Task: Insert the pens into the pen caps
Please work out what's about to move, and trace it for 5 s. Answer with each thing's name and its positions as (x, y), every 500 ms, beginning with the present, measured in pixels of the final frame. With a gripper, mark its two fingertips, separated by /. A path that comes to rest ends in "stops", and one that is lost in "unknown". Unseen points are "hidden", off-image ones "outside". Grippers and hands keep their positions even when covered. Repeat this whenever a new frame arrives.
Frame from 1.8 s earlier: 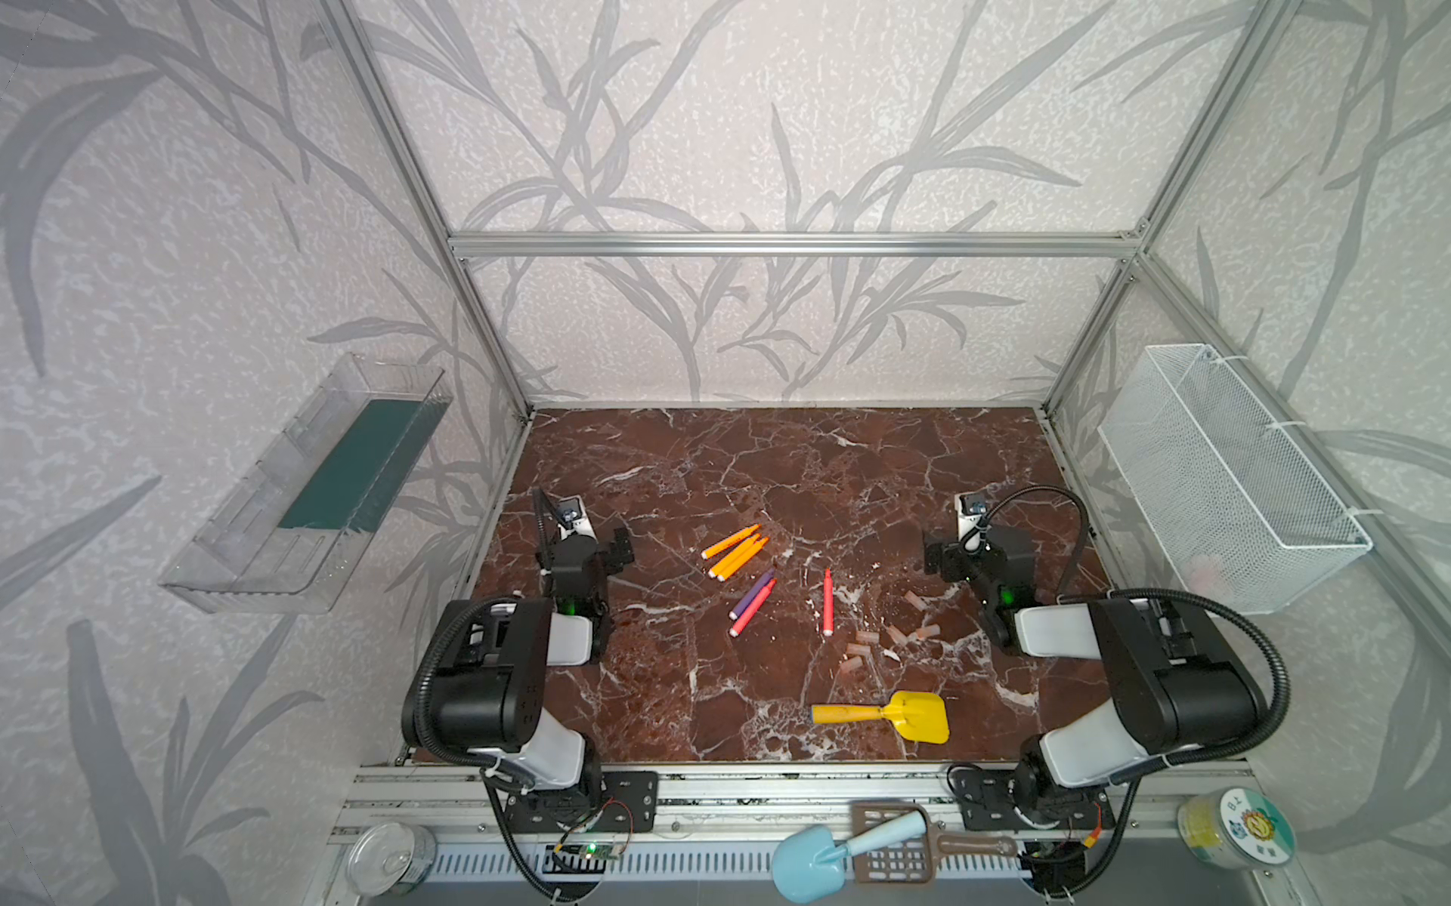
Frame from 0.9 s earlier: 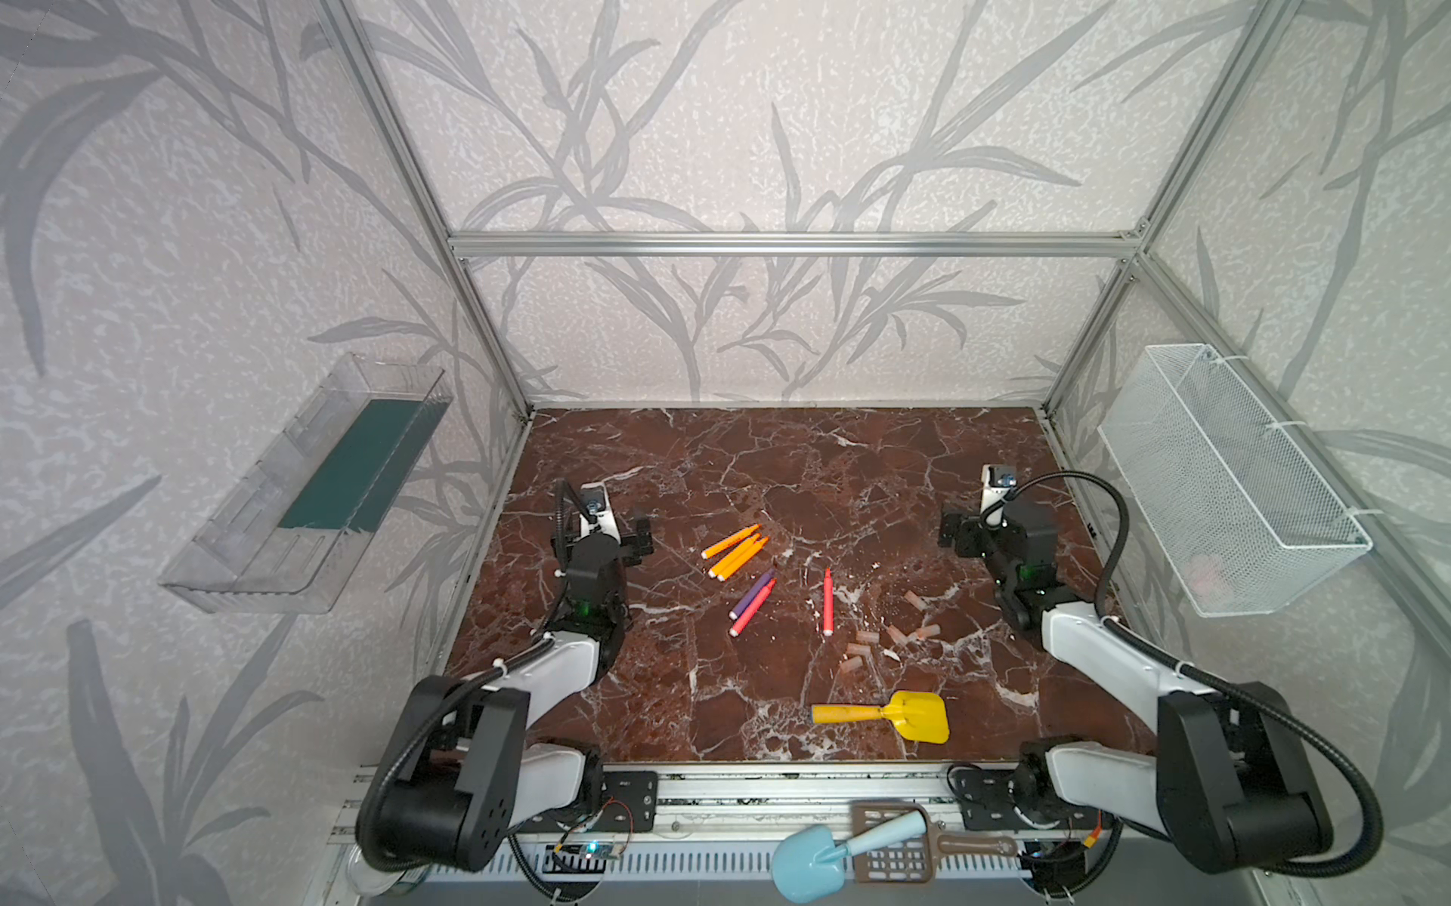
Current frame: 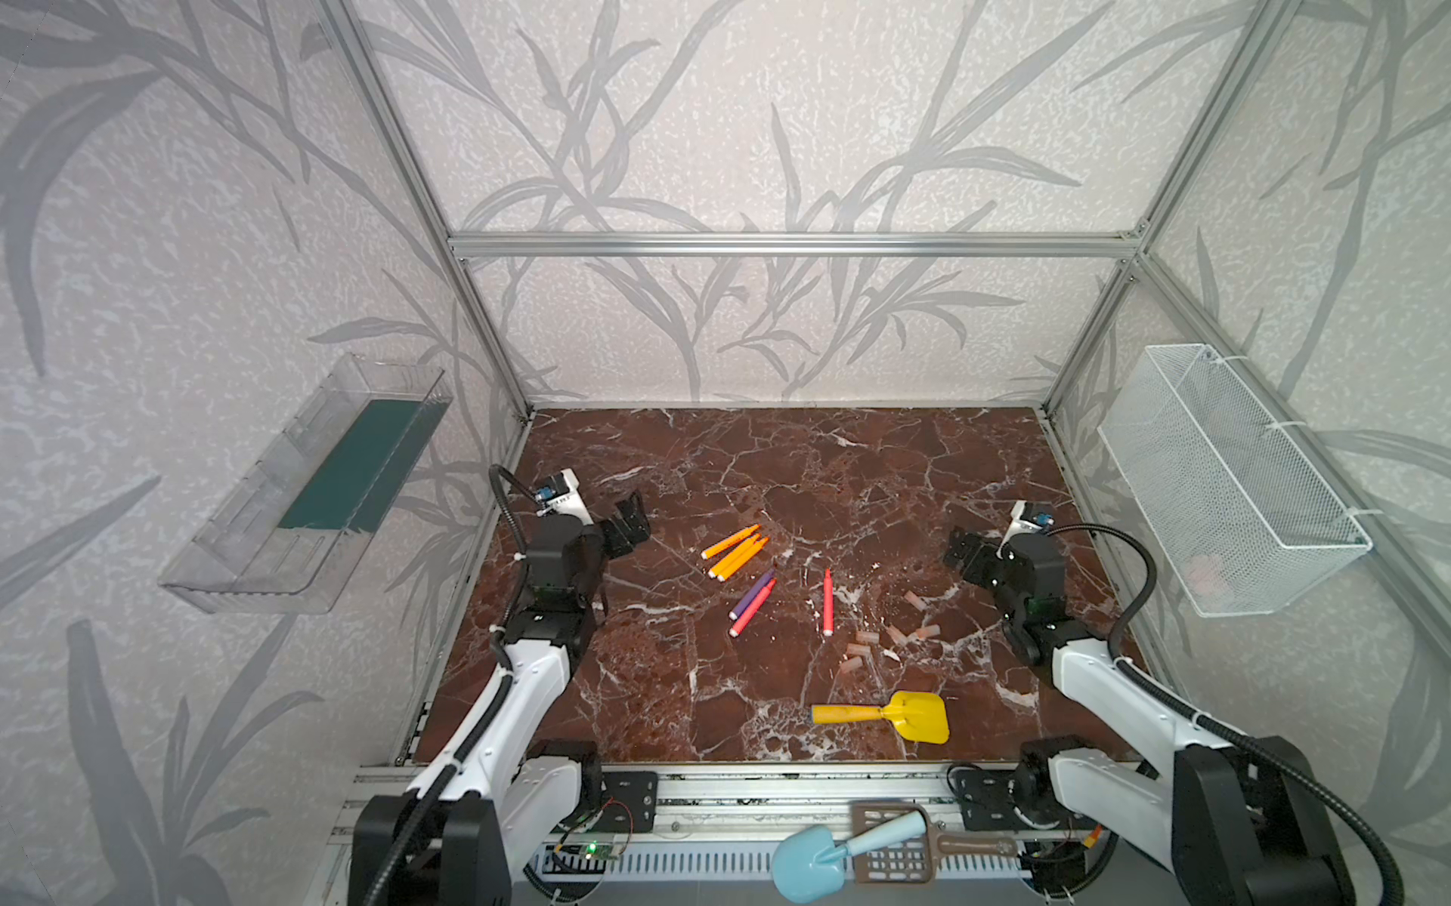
pink pen: (753, 607) (753, 607) (753, 607) hidden hidden hidden (787, 559) (788, 574) stops
robot's left gripper: (587, 511)/(638, 493) (697, 579)/(728, 582) (733, 613)/(756, 619) (733, 620)/(754, 627) (740, 622)/(758, 627) (748, 622)/(755, 625) (775, 585)/(781, 587) (780, 594)/(787, 597) stops
robot's right gripper: (954, 528)/(1005, 549) (948, 529)/(992, 545) (947, 529)/(988, 544) (946, 532)/(987, 546) (946, 532)/(987, 547) (929, 539)/(965, 552) (843, 561)/(863, 565) (784, 553)/(800, 556) (782, 554)/(789, 555) (775, 560)/(780, 561) (768, 557)/(778, 560)

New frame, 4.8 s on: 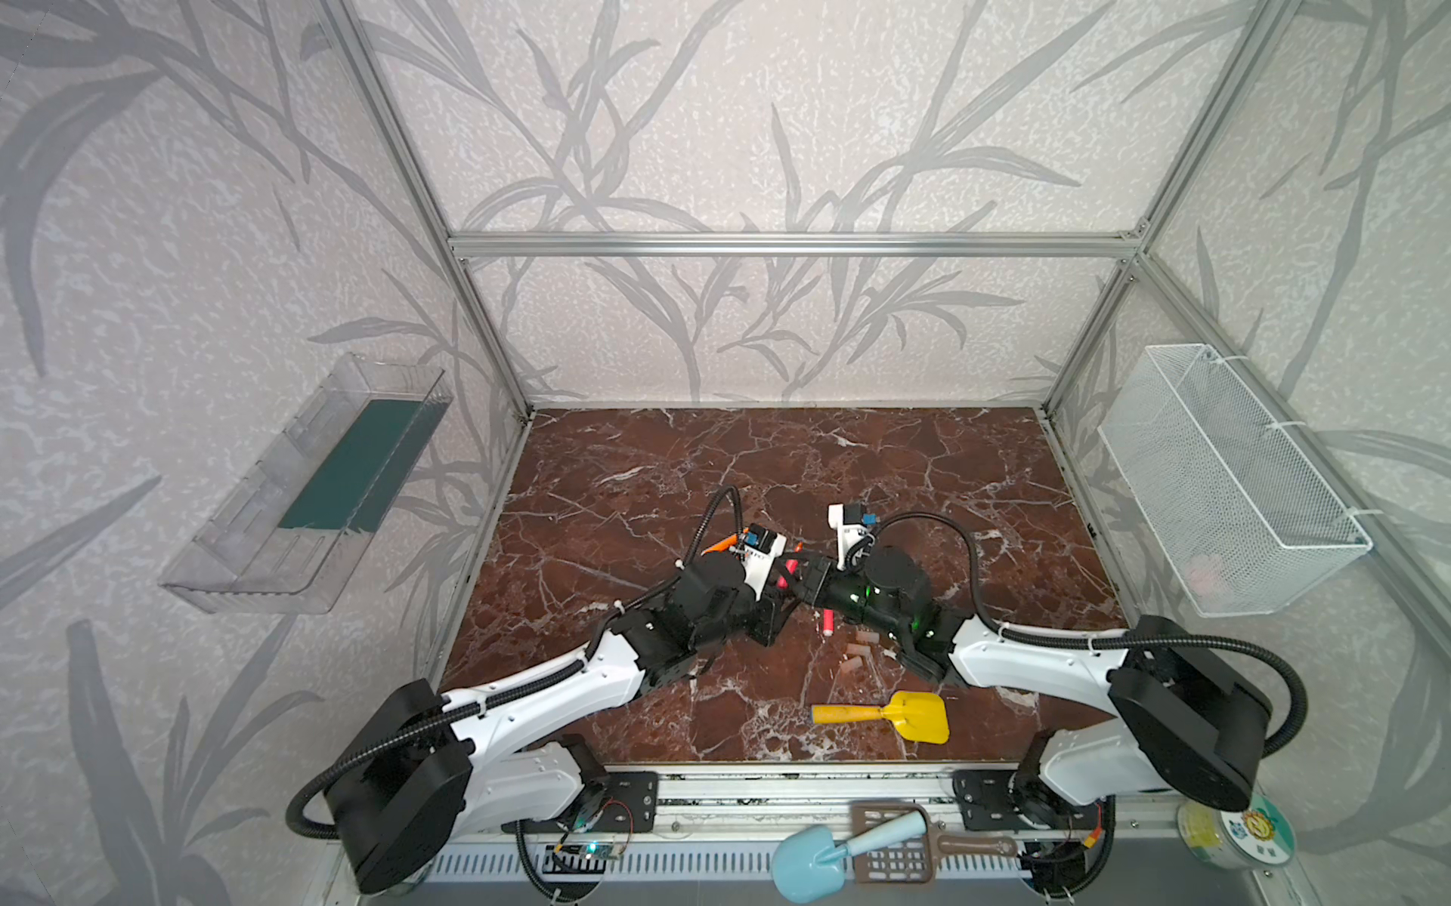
pink pen: (784, 582) (774, 575) (749, 565) (739, 564) (744, 569) stops
robot's left gripper: (787, 589)/(802, 597) (777, 587)/(783, 590) (736, 567)/(744, 569) (742, 576)/(749, 578) stops
robot's right gripper: (773, 557)/(777, 559) (769, 558)/(792, 564) (864, 541)/(912, 549) (892, 586)/(926, 595) (895, 595)/(929, 606) (886, 603)/(920, 613) (884, 593)/(922, 605) (874, 570)/(911, 580) (887, 576)/(919, 582) stops

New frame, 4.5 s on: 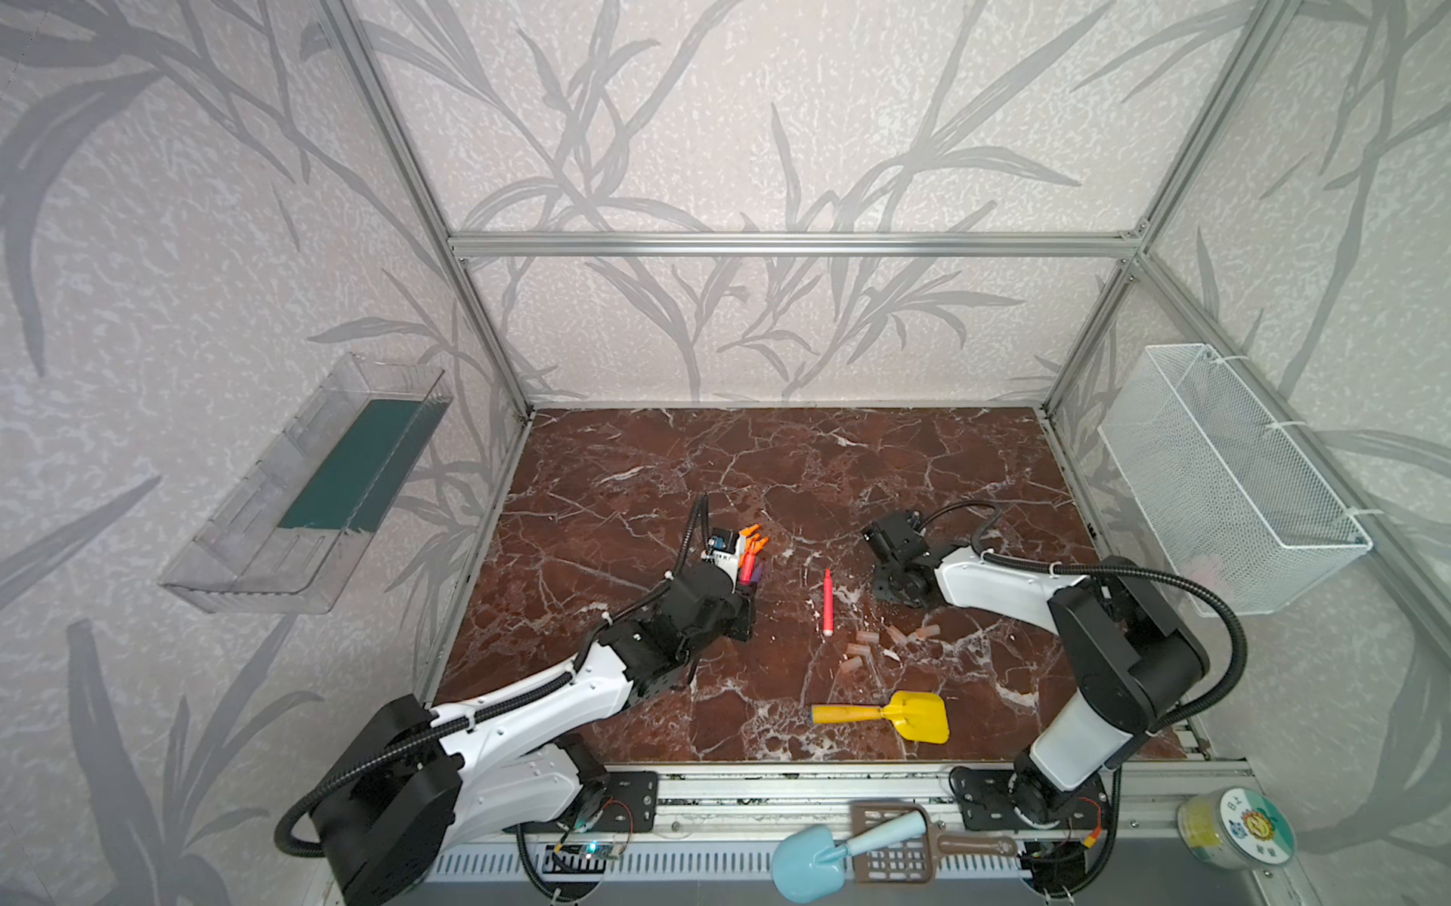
pink pen: (748, 569) (751, 570) (754, 572) (757, 573) (793, 584) (817, 593) (821, 596) (821, 596) (819, 594) stops
robot's left gripper: (747, 583)/(754, 585) (747, 581)/(754, 584) (747, 581)/(754, 583) (759, 590)/(766, 593) (797, 603)/(803, 606) (824, 611)/(830, 615) (826, 610)/(832, 613) (828, 608)/(834, 611) (824, 607)/(830, 610) stops
robot's right gripper: (886, 582)/(909, 587) (890, 581)/(909, 585) (898, 582)/(909, 585) (902, 576)/(911, 579) (879, 554)/(886, 557) (841, 534)/(847, 536) (835, 533)/(841, 535) (831, 537)/(837, 539) (833, 546)/(838, 548) (823, 548)/(828, 550) (814, 552)/(827, 555)

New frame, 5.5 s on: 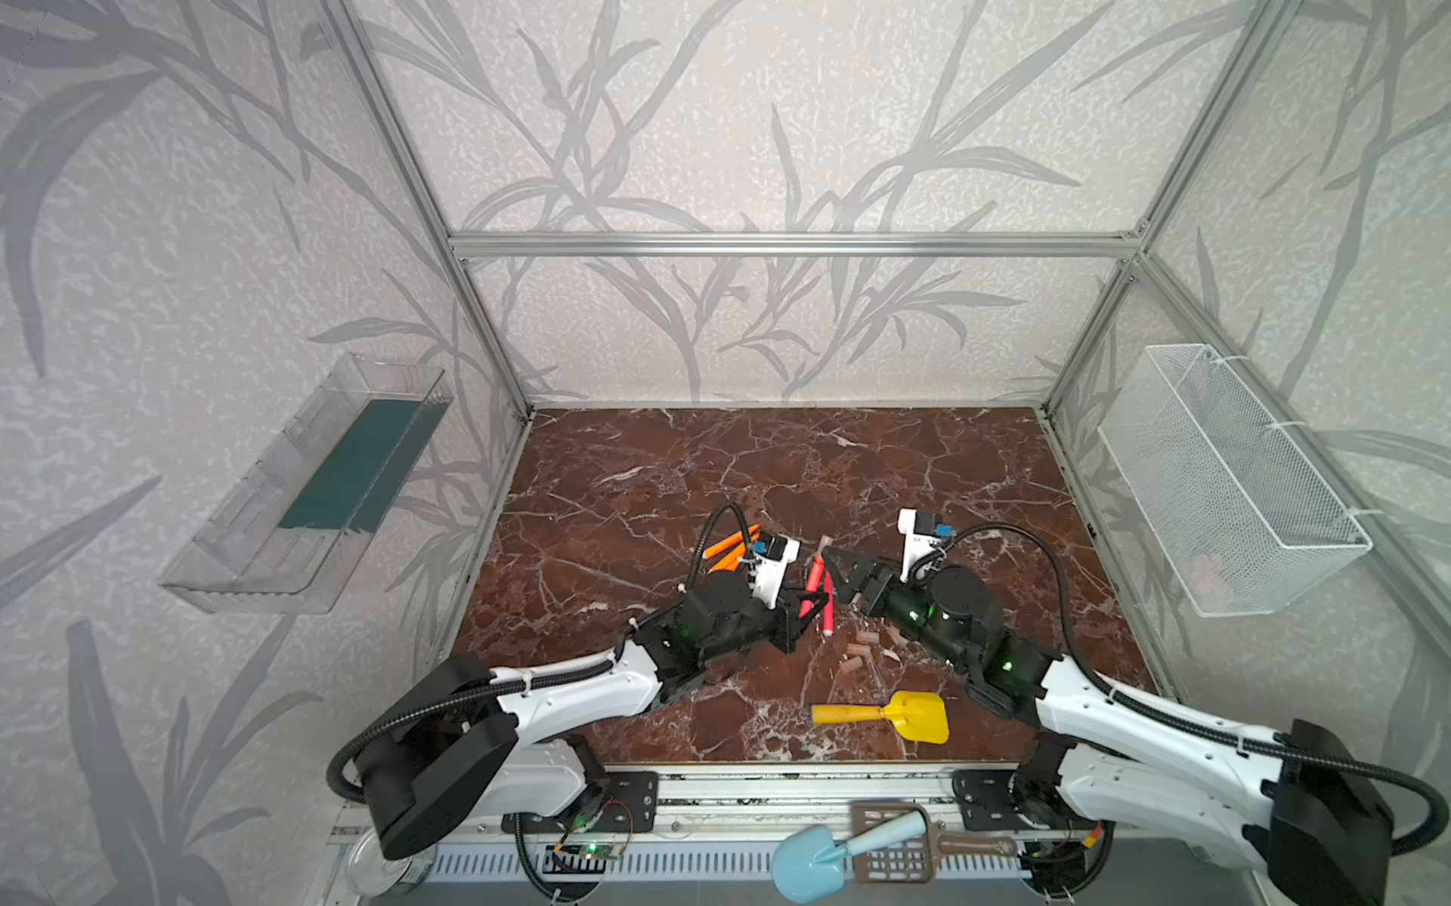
pink pen: (812, 587) (812, 592) (812, 595) (810, 596) (812, 593) (812, 591) (808, 592) (803, 594) (796, 596) (786, 600) (779, 600)
translucent pink pen cap: (823, 548) (823, 558) (823, 565) (821, 566) (823, 564) (823, 564) (820, 565) (815, 565) (810, 567) (801, 569) (796, 571)
robot's left gripper: (820, 592)/(826, 596) (818, 605)/(823, 610) (817, 608)/(823, 612) (818, 606)/(823, 610) (819, 604)/(825, 609) (817, 603)/(823, 607) (806, 598)/(813, 602) (807, 597)/(813, 601) (797, 601)/(803, 606) (787, 605)/(792, 610) (783, 606)/(788, 610)
robot's right gripper: (824, 551)/(854, 555) (825, 531)/(847, 536) (808, 540)/(825, 543) (807, 544)/(818, 546) (809, 540)/(823, 542) (813, 542)/(820, 543) (807, 543)/(813, 545) (806, 540)/(812, 542) (794, 547)/(801, 549) (787, 555)/(793, 557) (780, 555)/(786, 557)

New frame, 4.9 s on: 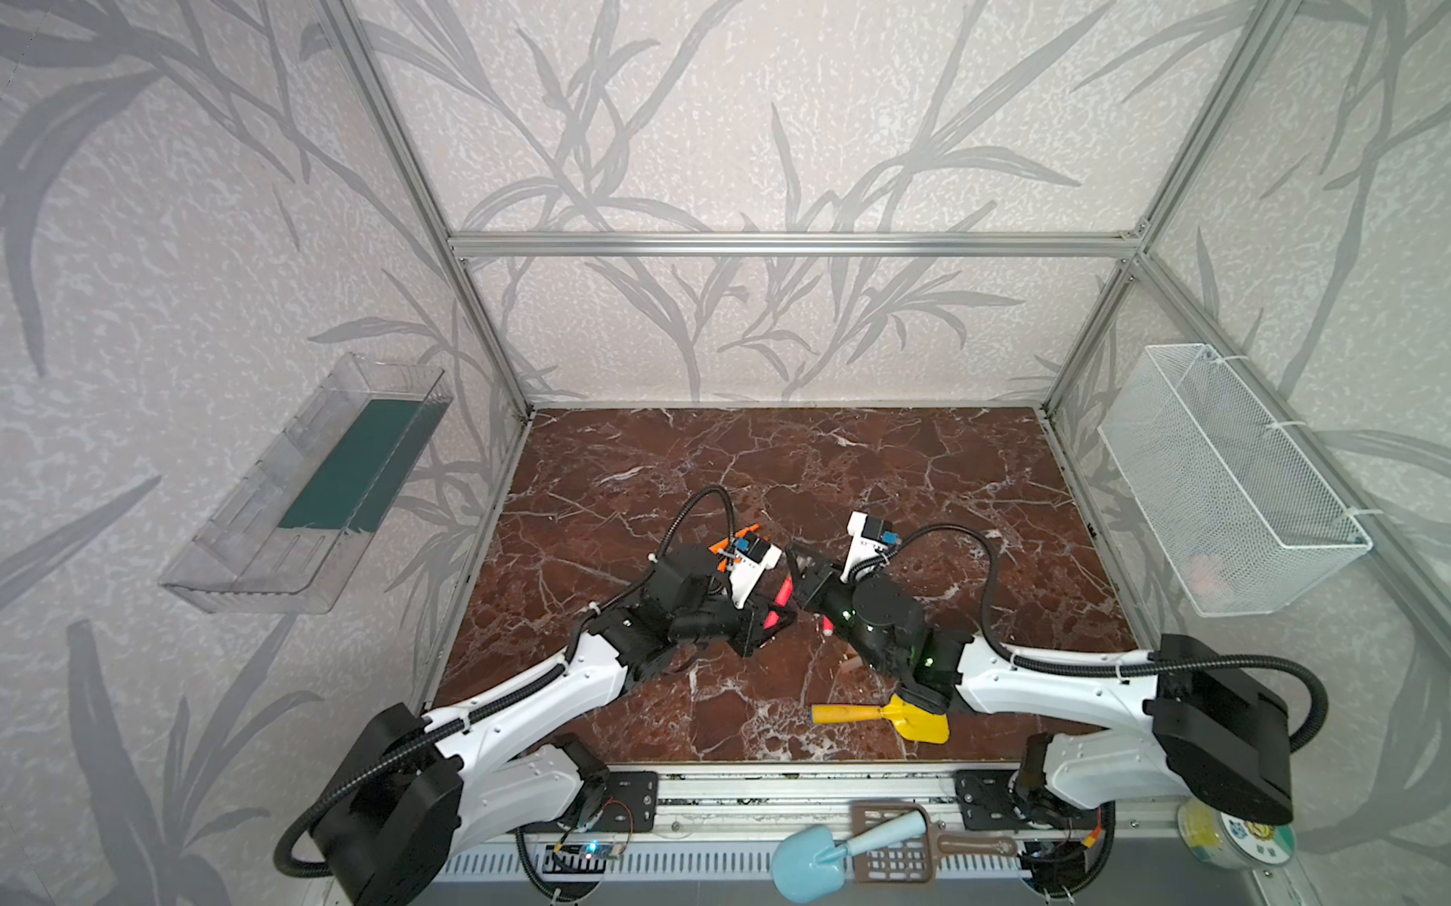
pink pen: (780, 600) (775, 598) (703, 532) hidden (655, 575) stops
translucent pink pen cap: (796, 571) hidden (703, 503) hidden hidden hidden hidden (648, 546) stops
robot's left gripper: (787, 605)/(792, 610) (775, 611)/(781, 615) (706, 541)/(713, 541) (657, 575)/(664, 573) (651, 573)/(658, 570) (646, 576)/(661, 570) (642, 551)/(662, 544) (740, 581)/(761, 583) (788, 597)/(812, 602) (790, 602)/(815, 608) (795, 603)/(822, 611)
robot's right gripper: (783, 552)/(789, 554) (777, 565)/(784, 568) (830, 566)/(873, 582) (915, 541)/(968, 565) (953, 546)/(1010, 572) stops

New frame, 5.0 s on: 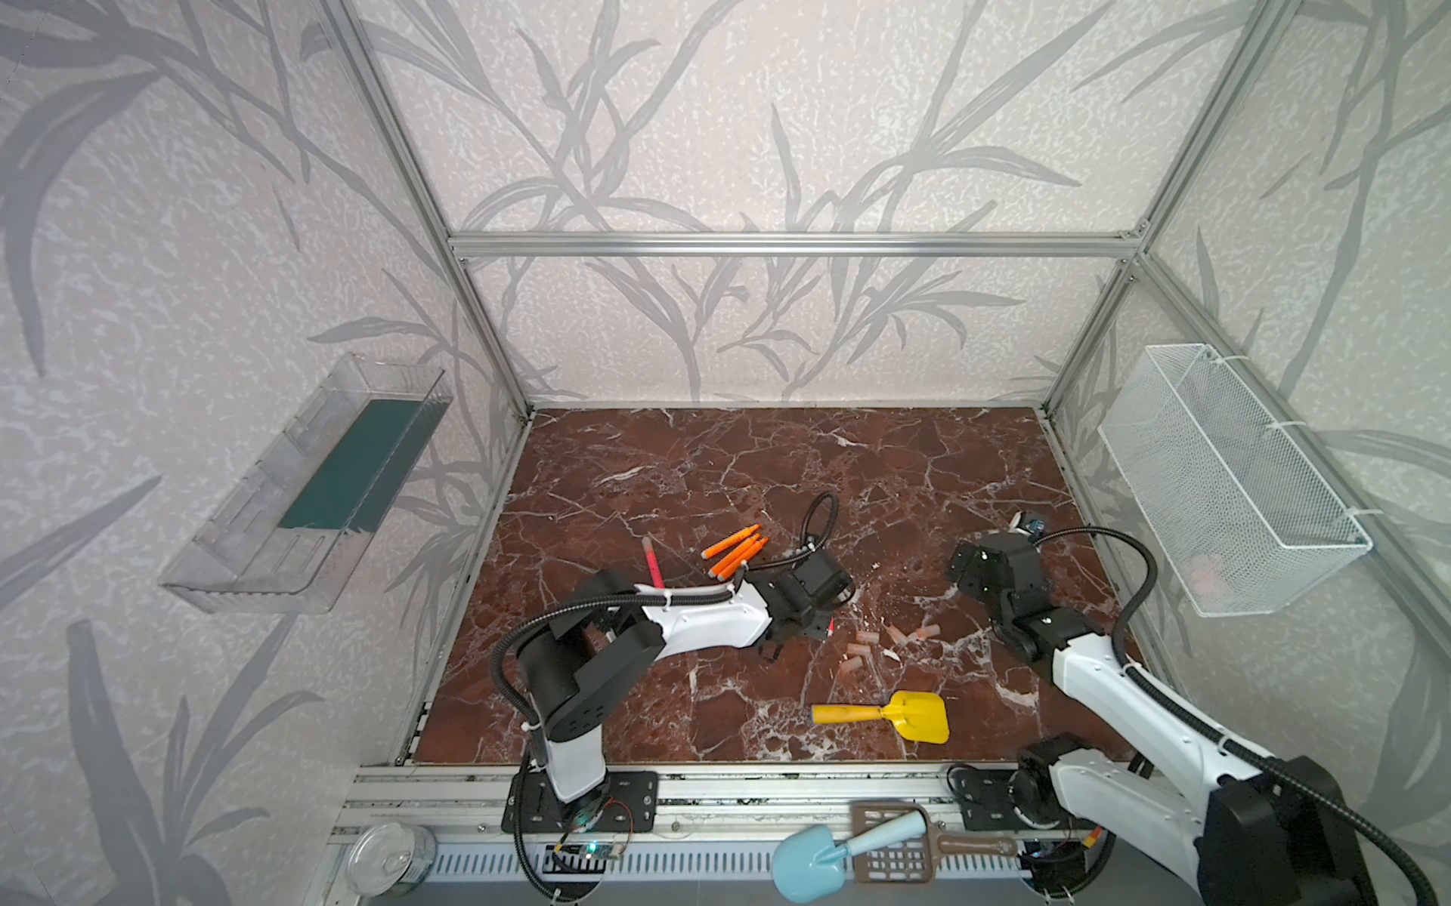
robot's left gripper: (795, 603)/(822, 611) (813, 606)/(837, 616) (818, 607)/(832, 612) (821, 608)/(827, 610) (818, 599)/(825, 601) (828, 602)/(834, 605) stops
robot's right gripper: (962, 548)/(1019, 574) (962, 551)/(1020, 576) (963, 551)/(1020, 577) (956, 551)/(1011, 577) (882, 575)/(924, 590) (842, 575)/(875, 591) (830, 577)/(849, 589) (830, 568)/(840, 575) (829, 568)/(835, 572) (825, 571)/(830, 575) (818, 573)/(823, 577)

